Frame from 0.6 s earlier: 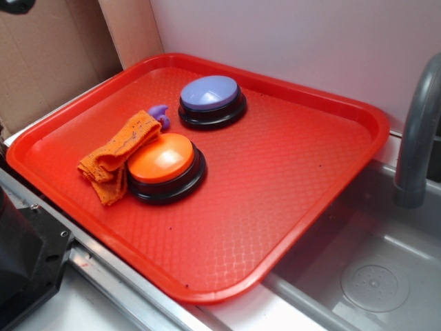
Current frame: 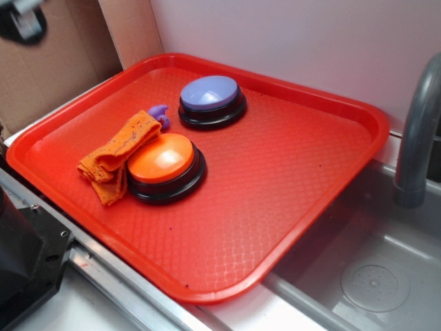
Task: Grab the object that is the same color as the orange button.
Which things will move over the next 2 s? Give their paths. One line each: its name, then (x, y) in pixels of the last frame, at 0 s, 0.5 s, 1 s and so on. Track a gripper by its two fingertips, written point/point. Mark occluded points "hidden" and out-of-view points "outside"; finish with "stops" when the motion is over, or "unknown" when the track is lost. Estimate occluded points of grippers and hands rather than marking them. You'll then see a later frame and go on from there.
orange cloth: (118, 156) (118, 156) (118, 156) (116, 134) (113, 113)
robot's right gripper: outside/(34, 42) (61, 121)/(102, 138) (95, 158)/(132, 175) (103, 168)/(123, 178) (91, 134)/(102, 140)

